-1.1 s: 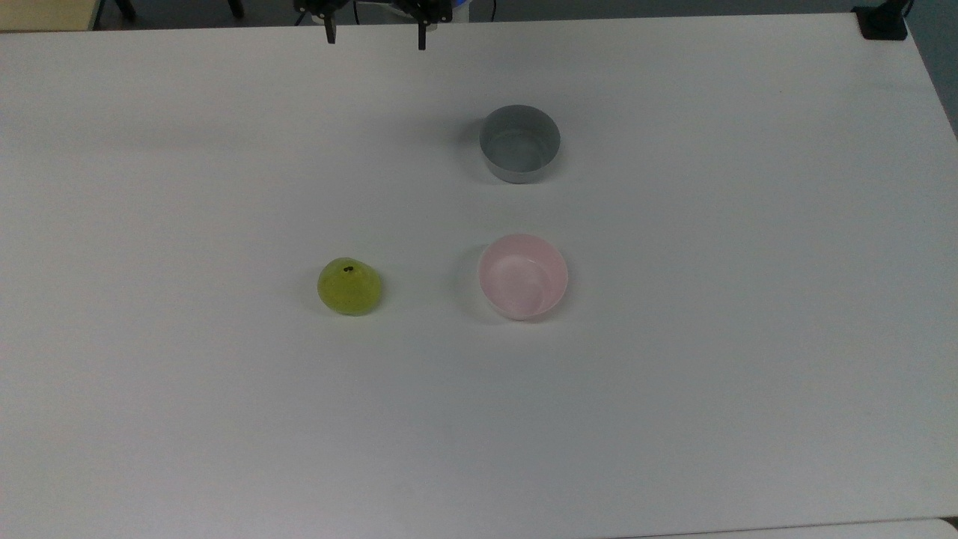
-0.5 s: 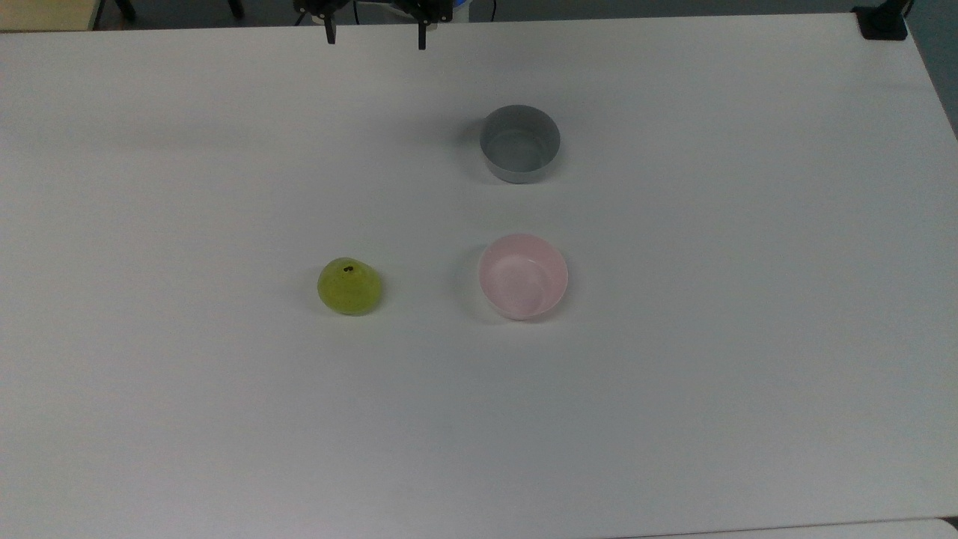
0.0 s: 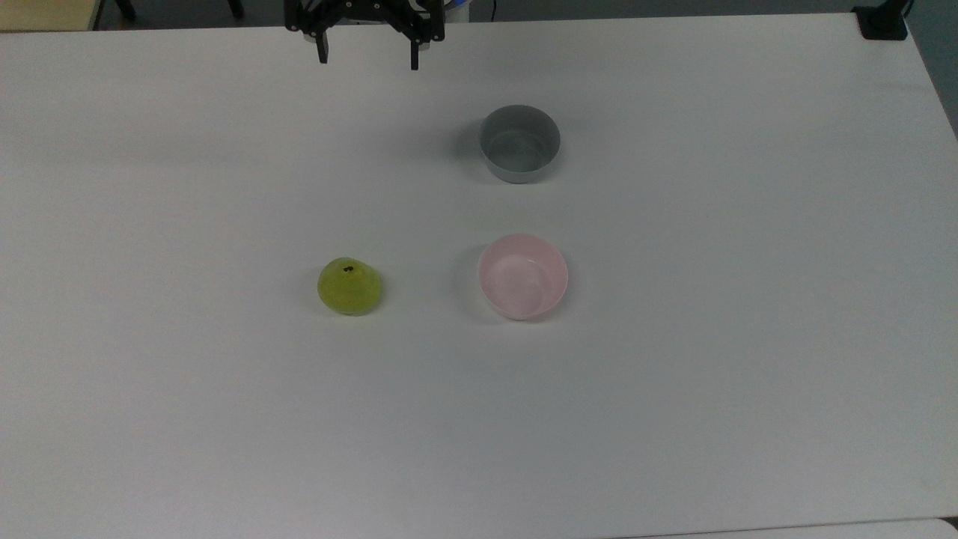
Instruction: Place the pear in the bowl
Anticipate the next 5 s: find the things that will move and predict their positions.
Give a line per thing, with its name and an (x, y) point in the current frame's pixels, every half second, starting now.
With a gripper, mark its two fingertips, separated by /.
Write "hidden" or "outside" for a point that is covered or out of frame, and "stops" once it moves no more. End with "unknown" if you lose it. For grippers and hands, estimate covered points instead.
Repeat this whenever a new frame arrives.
green pear: (350, 286) (350, 286) (350, 286) (350, 286) (351, 286) (352, 286) (354, 283) (352, 273) (446, 239) (497, 238) (514, 254)
gripper: (328, 59)/(410, 64) (283, 114)/(364, 115) (274, 196)/(350, 197) (289, 250)/(360, 250) (305, 264)/(372, 273) (323, 281)/(386, 293) (326, 284)/(382, 294) (322, 272)/(381, 282) (414, 233)/(477, 235) (471, 234)/(531, 232) (493, 259)/(552, 255)

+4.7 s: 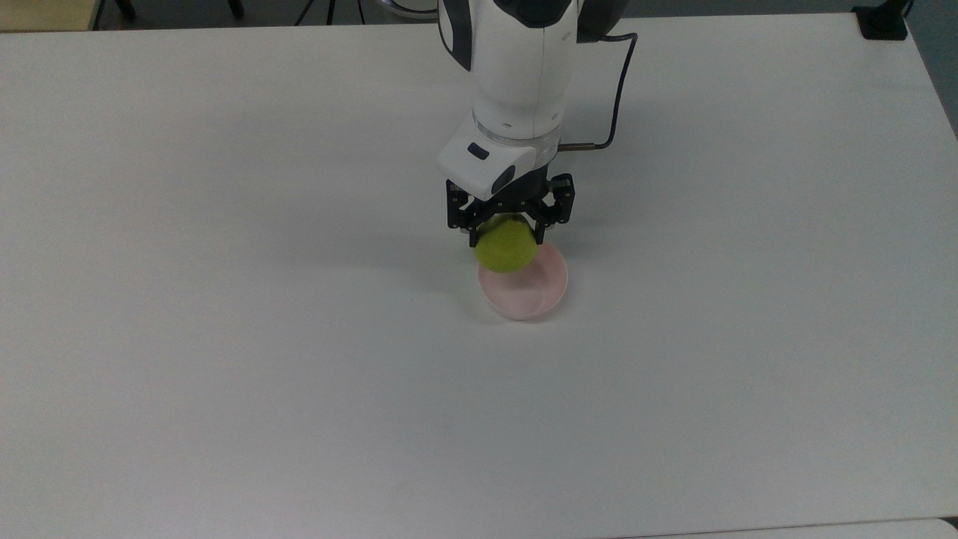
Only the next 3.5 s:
green pear: (506, 243) (518, 259) (519, 269) stops
gripper: (476, 243)/(536, 240) (496, 263)/(553, 258) (490, 270)/(548, 265) (486, 268)/(553, 264) (462, 234)/(535, 233) (359, 127)/(440, 131) (311, 59)/(393, 68) (294, 57)/(377, 67)

